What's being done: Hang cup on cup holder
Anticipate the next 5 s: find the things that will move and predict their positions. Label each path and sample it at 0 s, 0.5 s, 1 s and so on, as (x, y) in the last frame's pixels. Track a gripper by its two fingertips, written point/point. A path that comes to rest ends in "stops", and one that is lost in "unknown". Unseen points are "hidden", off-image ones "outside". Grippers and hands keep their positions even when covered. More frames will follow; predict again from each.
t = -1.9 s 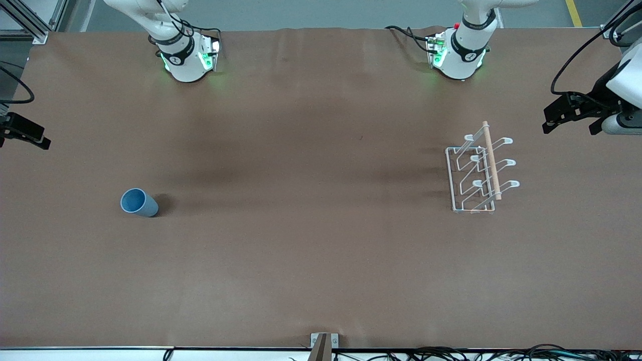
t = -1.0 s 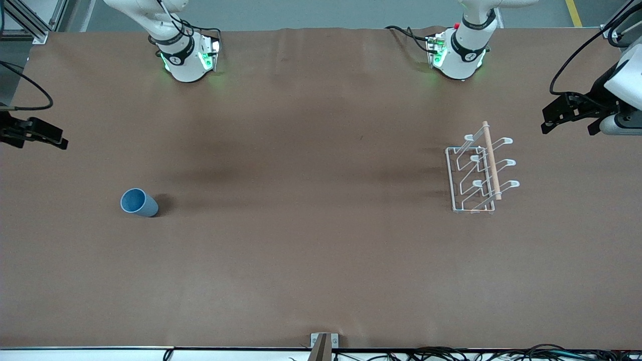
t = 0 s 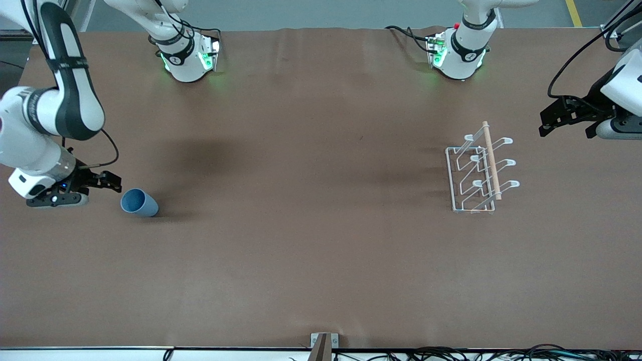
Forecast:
blue cup: (139, 203) (139, 203) (139, 203) (135, 203) (125, 192) (185, 167) (254, 140) (300, 128) (334, 127) (342, 127) (341, 127)
robot's left gripper: (543, 133)/(586, 135) (542, 134)/(585, 136) (541, 135)/(584, 137) (538, 136)/(580, 137) (538, 136)/(581, 137) (538, 136)/(581, 137) (538, 135)/(581, 138) (491, 122)/(531, 141) (405, 94)/(429, 124) (354, 98)/(369, 130) (338, 104)/(352, 135)
robot's right gripper: (88, 192)/(118, 189) (107, 204)/(134, 202) (119, 206)/(137, 205) (124, 206)/(125, 206) (102, 198)/(104, 198) (171, 169)/(173, 169) (249, 139)/(250, 139) (313, 130)/(313, 130) (334, 126)/(334, 126) stops

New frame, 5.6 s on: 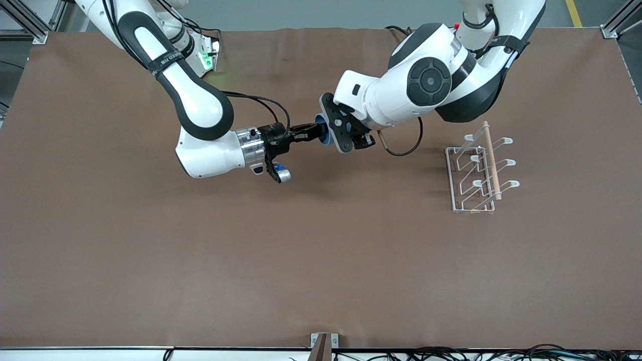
blue cup: (341, 127) (389, 133) (437, 138) (474, 156) (491, 172) (485, 179) (477, 182) (466, 187) stops
robot's left gripper: (336, 110)/(347, 137) (366, 119)/(375, 144) (435, 122)/(441, 148) (476, 145)/(481, 170) (495, 162)/(500, 187) (485, 168)/(489, 191) (482, 169)/(487, 192) (479, 167)/(501, 187) (490, 168)/(530, 177) (527, 151)/(570, 152) (542, 122)/(584, 122)
robot's right gripper: (332, 124)/(333, 124) (322, 123)/(332, 125) (229, 162)/(251, 167) (104, 187)/(136, 194) (18, 149)/(58, 154) (10, 137)/(50, 142) stops

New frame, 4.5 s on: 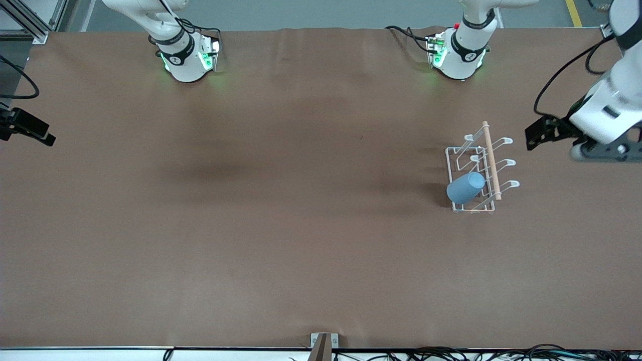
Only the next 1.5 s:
robot's left gripper: (529, 148)/(572, 149) (543, 123)/(585, 122) (555, 133)/(600, 132) (553, 127)/(597, 126)

